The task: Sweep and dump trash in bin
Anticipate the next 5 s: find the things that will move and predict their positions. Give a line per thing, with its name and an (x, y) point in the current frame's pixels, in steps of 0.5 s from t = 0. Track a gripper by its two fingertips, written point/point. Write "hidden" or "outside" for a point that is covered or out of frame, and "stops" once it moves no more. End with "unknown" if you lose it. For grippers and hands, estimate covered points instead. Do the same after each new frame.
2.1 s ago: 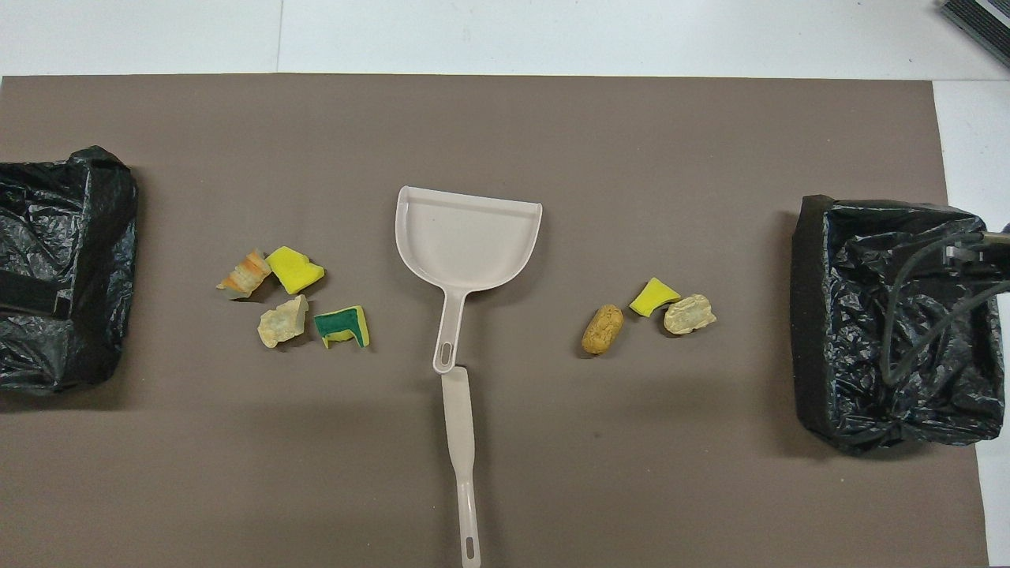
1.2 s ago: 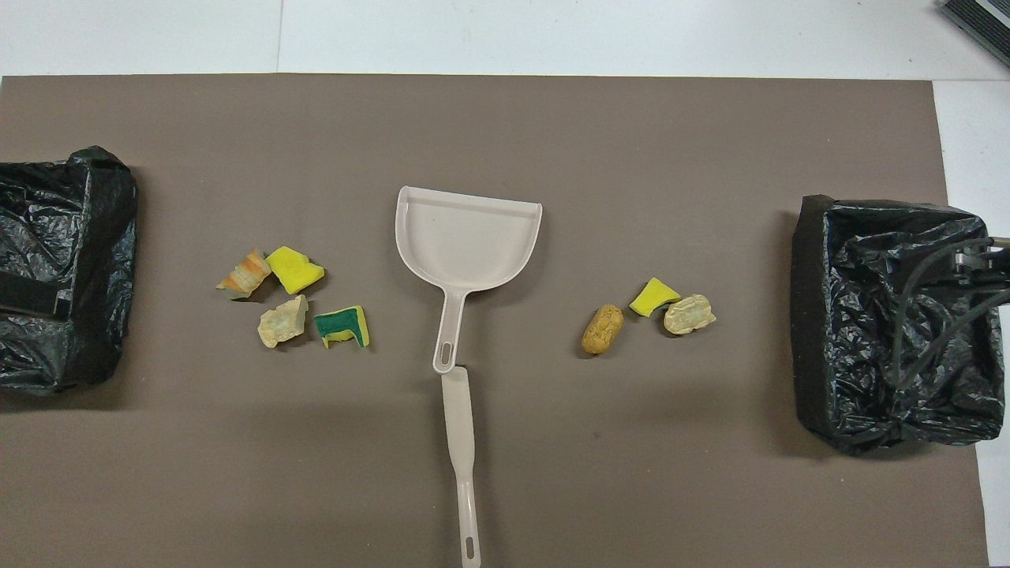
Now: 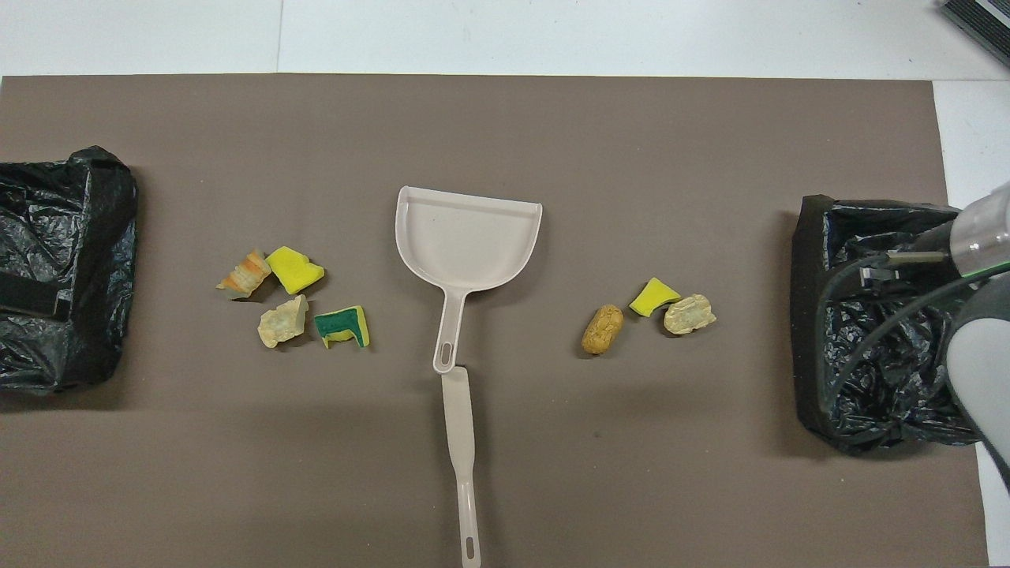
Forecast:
robot's left gripper: (57, 311)/outside (56, 311)/outside (56, 311)/outside (63, 315)/outside (184, 369)/(108, 363) (335, 406)/(268, 401) (427, 455)/(367, 446) (454, 496)/(394, 484) (479, 501)/(419, 492) (475, 494)/(434, 489) (472, 497)/(450, 494)
robot's right gripper: (901, 299)/(820, 298) (805, 272)/(733, 270) (721, 267)/(651, 260) (642, 270)/(576, 257) (571, 281)/(507, 267) (525, 293)/(464, 279) (480, 320)/(425, 304) (485, 333)/(433, 317) (485, 337)/(435, 324) (469, 345)/(439, 340) (472, 347)/(442, 344)

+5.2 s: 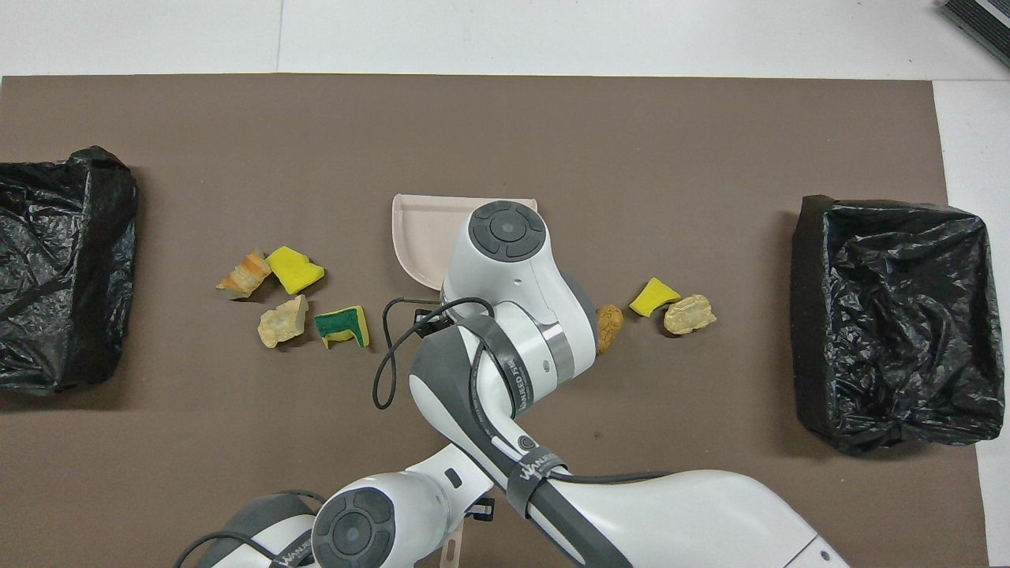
beige dustpan: (462, 257) (472, 239) (497, 203) (507, 204) (501, 262) (494, 291) (499, 319) (500, 344) (491, 350) (479, 351) (469, 352)
beige hand brush: (461, 462) (458, 461) (425, 433) (324, 370) (181, 337) (140, 351) (144, 350) (155, 331) (189, 320) (242, 324) (291, 335)
orange striped bread piece: (245, 276) (245, 276) (245, 276) (245, 276) (245, 276) (245, 276) (245, 276) (245, 276) (254, 275) (291, 274) (338, 280)
yellow sponge piece: (295, 268) (295, 268) (295, 268) (295, 268) (295, 268) (295, 268) (295, 268) (295, 268) (302, 267) (333, 269) (373, 278)
pale bread chunk: (282, 322) (282, 322) (282, 322) (282, 322) (282, 322) (282, 322) (282, 322) (282, 322) (282, 322) (297, 323) (327, 328)
green and yellow sponge piece: (342, 327) (342, 327) (342, 327) (342, 327) (342, 327) (342, 327) (342, 327) (342, 327) (342, 327) (350, 328) (371, 331)
robot's left gripper: (469, 497)/(453, 495) (468, 499)/(452, 497) (433, 472)/(417, 470) (328, 404)/(312, 402) (166, 374)/(149, 371) (124, 395)/(107, 391) (124, 389)/(108, 385) (137, 359)/(120, 357) (189, 354)/(174, 350) (227, 359)/(212, 356) (294, 373)/(279, 369)
robot's right gripper: (471, 348)/(444, 345) (479, 336)/(459, 337) (549, 290)/(528, 293) (593, 281)/(577, 294) (606, 307)/(596, 326) (606, 325)/(598, 345) (608, 339)/(601, 359) (595, 353)/(591, 374) (591, 350)/(590, 371) (580, 346)/(579, 367) (569, 347)/(567, 368)

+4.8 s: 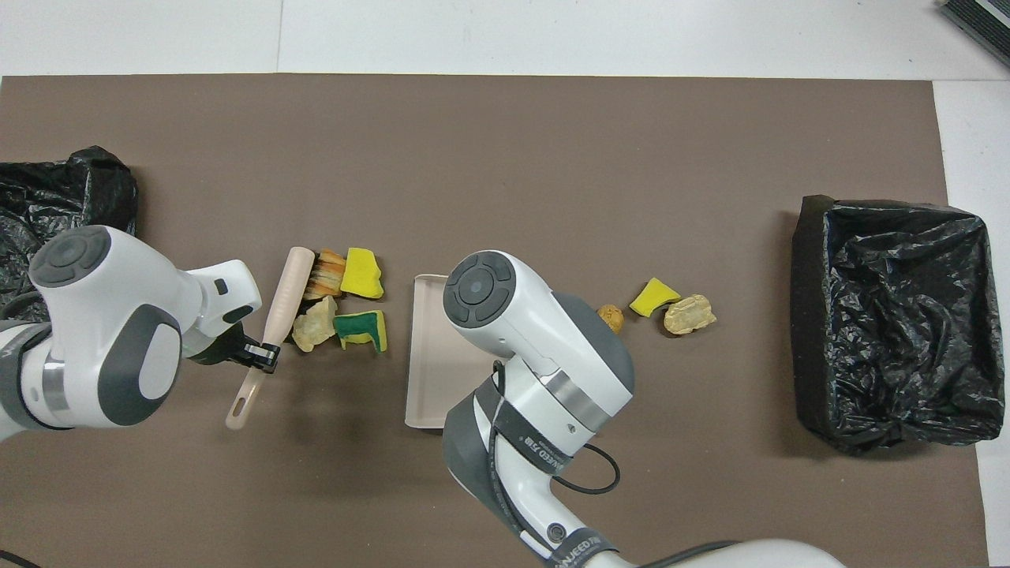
beige dustpan: (470, 352) (467, 353) (478, 356) (484, 357) (489, 348) (486, 332) (504, 325) (547, 300) (625, 274) (736, 269) (867, 297)
beige hand brush: (276, 328) (310, 344) (342, 354) (374, 369) (401, 383) (393, 375) (315, 334) (266, 290) (276, 283) (292, 285) (374, 334)
orange striped bread piece: (325, 276) (356, 285) (383, 297) (414, 312) (450, 318) (453, 308) (471, 300) (510, 272) (583, 245) (689, 238) (818, 266)
yellow sponge piece: (361, 273) (389, 284) (412, 287) (438, 291) hidden (486, 279) (503, 270) (545, 243) (624, 214) (732, 204) (861, 229)
pale bread chunk: (314, 323) (345, 334) (379, 345) (412, 360) (446, 364) (449, 353) (471, 347) (510, 323) (584, 300) (696, 297) (830, 324)
green and yellow sponge piece: (360, 330) (384, 333) (408, 334) (445, 337) (495, 334) (498, 324) (518, 313) (561, 290) (638, 266) (747, 259) (878, 282)
robot's left gripper: (270, 365)/(255, 361) (307, 379)/(293, 376) (330, 386)/(316, 382) (368, 405)/(354, 401) (406, 427)/(391, 423) (398, 419)/(383, 416) (312, 375)/(295, 374) (258, 329)/(241, 329) (282, 325)/(265, 324) (292, 327)/(275, 326) (375, 362)/(358, 363)
robot's right gripper: (571, 348)/(570, 368) (566, 348)/(564, 369) (580, 352)/(578, 372) (583, 353)/(582, 374) (592, 347)/(590, 367) (587, 326)/(586, 346) (607, 311)/(608, 330) (658, 286)/(660, 306) (739, 268)/(741, 291) (868, 252)/(873, 275) (1001, 272)/outside

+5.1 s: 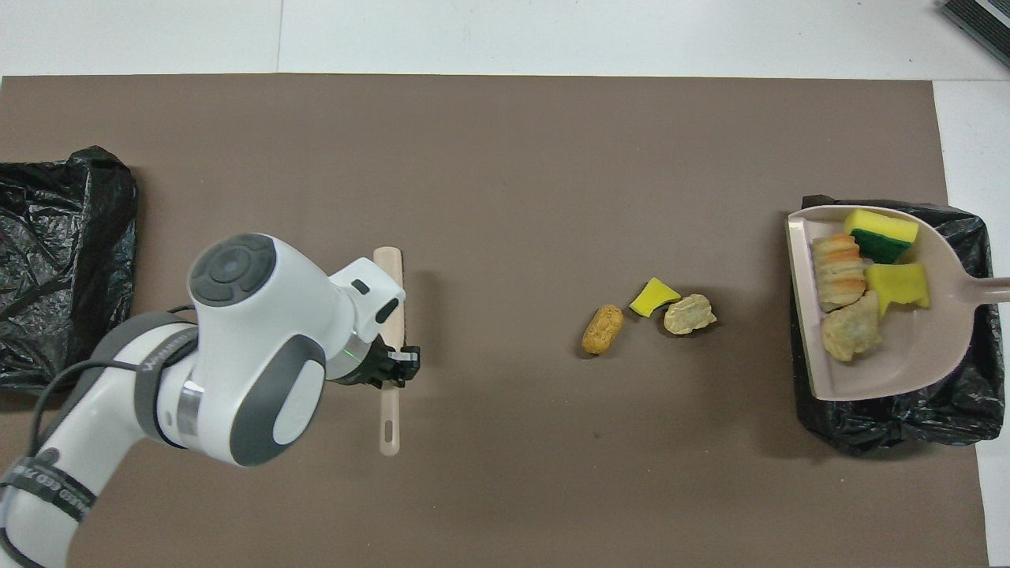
beige dustpan: (887, 301) (980, 308) (977, 308) (983, 324) (989, 333) (996, 331) (960, 304) (840, 270) (684, 253) (579, 207) (511, 213)
beige hand brush: (388, 342) (465, 407) (470, 421) (469, 420) (479, 423) stops
orange striped bread piece: (838, 271) (939, 281) (926, 281) (896, 314) (846, 376) (847, 376) (847, 376) (847, 376) hidden (847, 376) (847, 376)
yellow sponge piece: (881, 234) (983, 244) (968, 247) (931, 270) (853, 288) (850, 283) (849, 282) hidden hidden (849, 282) (849, 282)
pale bread chunk: (851, 328) (946, 334) (929, 335) (889, 347) (844, 325) (846, 325) (846, 325) hidden hidden (846, 325) (846, 325)
green and yellow sponge piece: (898, 286) (998, 296) (985, 294) (955, 320) (892, 343) (893, 340) hidden (893, 339) hidden (893, 339) (893, 339)
robot's left gripper: (399, 377)/(382, 378) (477, 438)/(461, 440) (483, 453)/(467, 455) (481, 451)/(465, 453) (495, 452)/(452, 457) (463, 425)/(401, 433) (329, 341)/(258, 348) (111, 290)/(29, 294) (36, 277)/outside (79, 259)/outside (66, 258)/outside
robot's right gripper: outside outside outside outside outside outside outside (1006, 292)/(999, 318) (788, 320)/(771, 339) (633, 309)/(612, 316) (507, 300)/(487, 299)

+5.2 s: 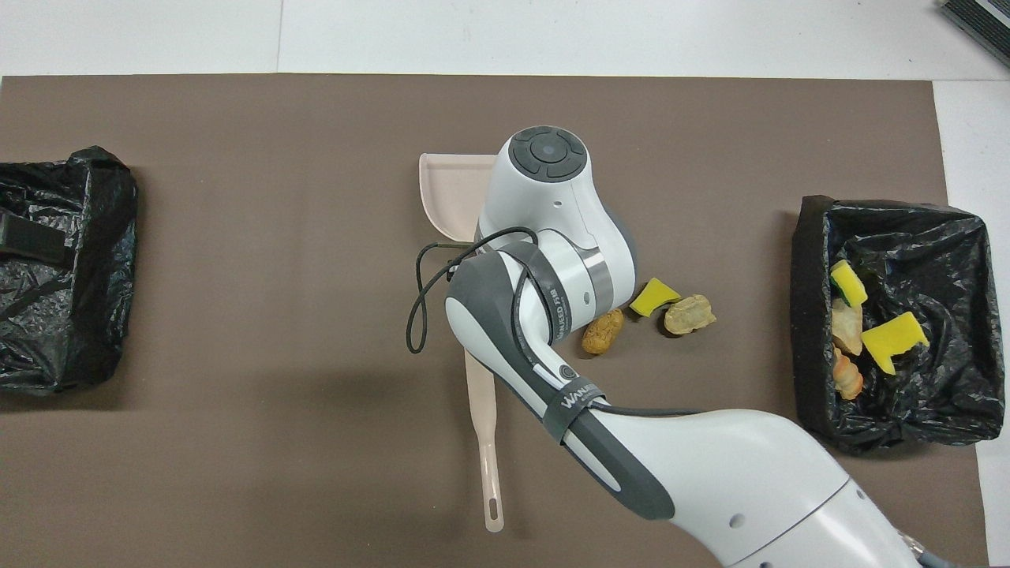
beige dustpan: (491, 215) (474, 238) stops
beige hand brush: (484, 423) (484, 423) (484, 423) (484, 423) (484, 423) (484, 423) (484, 423) (484, 423) (495, 420) (556, 406) (639, 384)
robot's left gripper: (62, 258)/outside (58, 259)/outside (44, 259)/outside (60, 261)/outside (61, 275)/outside (42, 283)/outside (100, 299)/(10, 298) (118, 300)/(29, 297) (189, 301)/(108, 293) (310, 297)/(237, 290) (430, 307)/(366, 301)
robot's right gripper: (498, 301)/(478, 300) (481, 323)/(445, 320) (525, 357)/(462, 353) (521, 455)/(460, 451) (512, 505)/(463, 502) (505, 500)/(460, 498) (510, 476)/(469, 473) (513, 471)/(474, 468) (500, 468)/(483, 467) (533, 454)/(516, 451) (643, 437)/(624, 434)

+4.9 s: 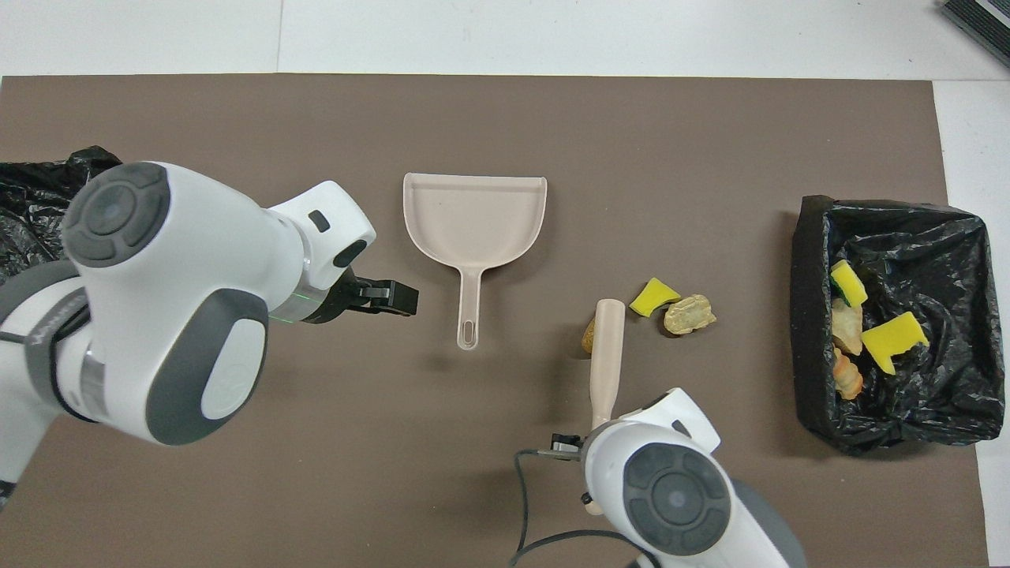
beige dustpan: (473, 238) (473, 238) (473, 238) (486, 236) (474, 237) (457, 257) (491, 308) (502, 336) stops
beige hand brush: (603, 396) (727, 353) (772, 338) (762, 349) (754, 350) (720, 352) (689, 365) (665, 366) (598, 367) (588, 357) (578, 347)
golden brown oval nugget: (601, 330) (601, 330) (601, 330) (601, 330) (601, 330) (601, 330) (600, 330) (589, 332) (551, 352) (524, 357) (497, 363)
small yellow sponge wedge: (653, 297) (653, 297) (653, 297) (653, 297) (653, 297) (641, 293) (630, 290) (612, 283) (552, 276) (543, 282) (533, 287)
ridged tan food piece: (688, 314) (688, 314) (688, 314) (688, 314) (688, 314) (667, 314) (646, 315) (622, 313) (546, 317) (522, 320) (497, 323)
robot's left gripper: (403, 304)/(336, 300) (491, 313)/(432, 304) (497, 310)/(440, 302) (486, 311)/(454, 307) (469, 312)/(449, 309) (397, 322)/(381, 312) (426, 368)/(414, 350) (418, 380)/(410, 360) stops
robot's right gripper: (605, 448)/(587, 445) (740, 402)/(722, 402) (794, 385)/(777, 385) (781, 396)/(764, 397) (774, 393)/(758, 394) (738, 397)/(722, 400) (703, 407)/(686, 408) (683, 409)/(666, 410) (610, 419)/(594, 422) (568, 420)/(553, 425) (602, 399)/(586, 402)

